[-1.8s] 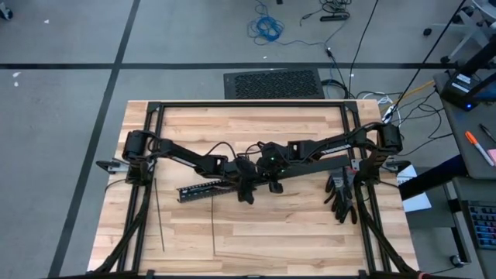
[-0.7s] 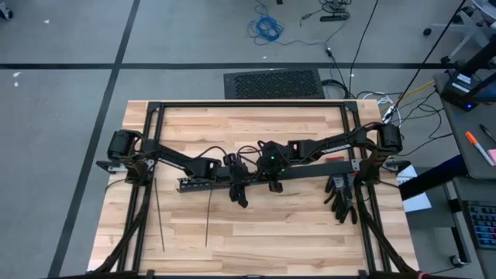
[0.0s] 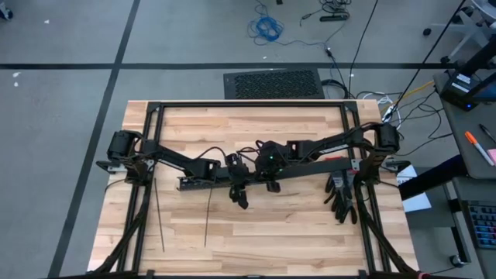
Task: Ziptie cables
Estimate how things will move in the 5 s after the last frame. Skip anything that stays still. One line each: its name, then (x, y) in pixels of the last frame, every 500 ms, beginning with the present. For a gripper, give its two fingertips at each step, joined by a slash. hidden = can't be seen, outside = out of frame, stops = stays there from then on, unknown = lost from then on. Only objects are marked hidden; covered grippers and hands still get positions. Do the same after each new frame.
robot's right gripper: (258, 181)/(258, 181) (254, 179)/(254, 179) (259, 175)/(259, 175) (268, 176)/(268, 176) (267, 177)/(267, 177) (268, 177)/(268, 177) (268, 177)/(268, 177) (268, 177)/(268, 177) (268, 177)/(268, 177) (263, 179)/(263, 179) (262, 178)/(262, 178)

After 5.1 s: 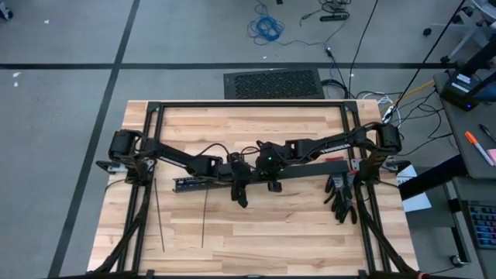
black zip tie: (205, 213) (205, 214) (206, 214) (207, 215) (206, 214) (208, 216) (213, 226) (213, 226) (213, 226) (213, 226) (211, 222)
robot's left gripper: (249, 173)/(250, 182) (252, 173)/(253, 182) (252, 175)/(253, 184) (251, 172)/(253, 184) (245, 164)/(248, 180) (243, 166)/(246, 182) (242, 163)/(246, 180) (245, 169)/(251, 185) (245, 172)/(251, 188) stops

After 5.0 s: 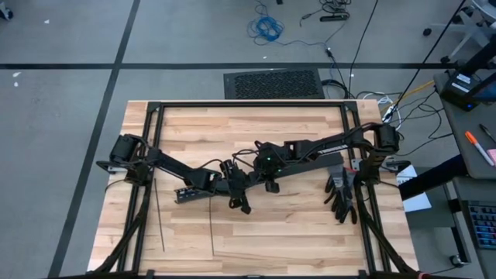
robot's left gripper: (245, 174)/(249, 184) (245, 174)/(249, 184) (244, 174)/(249, 186) (240, 168)/(245, 185) (236, 172)/(241, 188) (238, 172)/(243, 187) (241, 174)/(245, 187) (241, 175)/(244, 185) (241, 175)/(244, 185) (240, 175)/(243, 185) (233, 172)/(236, 187)
robot's right gripper: (259, 180)/(259, 180) (254, 181)/(254, 181) (253, 182)/(253, 182) (252, 181)/(252, 181) (252, 181)/(252, 181) (252, 181)/(252, 181) (252, 181)/(252, 181) (252, 182)/(252, 182) (249, 181)/(249, 181) (245, 184)/(245, 184) (245, 184)/(245, 184)

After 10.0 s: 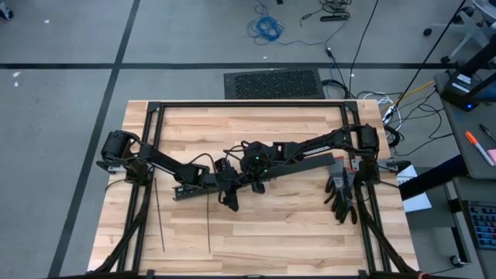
robot's right gripper: (241, 182)/(241, 182) (247, 182)/(247, 179) (250, 178)/(250, 177) (244, 180)/(244, 180) (242, 175)/(242, 174) (256, 171)/(256, 170) (256, 174)/(256, 174) stops

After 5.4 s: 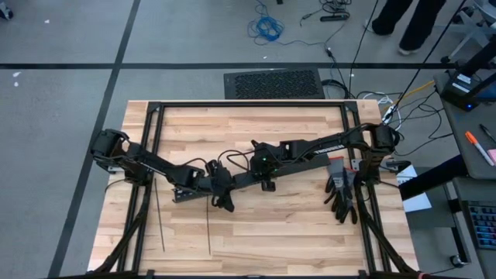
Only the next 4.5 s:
long black slotted cable tray: (251, 177) (250, 177) (247, 179) (246, 180) (246, 180) (245, 180) (246, 179) (247, 175) (247, 170) (246, 167)
black zip tie: (208, 221) (208, 221) (212, 228) (207, 228) (209, 228) (210, 228) (211, 227) (209, 222) (208, 213) (208, 207)
robot's left gripper: (231, 176)/(235, 187) (231, 176)/(235, 187) (229, 183)/(232, 194) (224, 185)/(227, 196) (228, 181)/(232, 192) (229, 181)/(232, 193) (228, 181)/(231, 193) (229, 177)/(232, 189) (230, 169)/(232, 181) (230, 163)/(234, 177)
robot's right gripper: (255, 177)/(255, 177) (250, 179)/(250, 179) (249, 179)/(249, 179) (249, 178)/(249, 178) (245, 181)/(245, 181) (245, 182)/(245, 182) (244, 182)/(244, 182) (243, 179)/(241, 174) (243, 173)/(243, 167) (244, 174)/(243, 168)

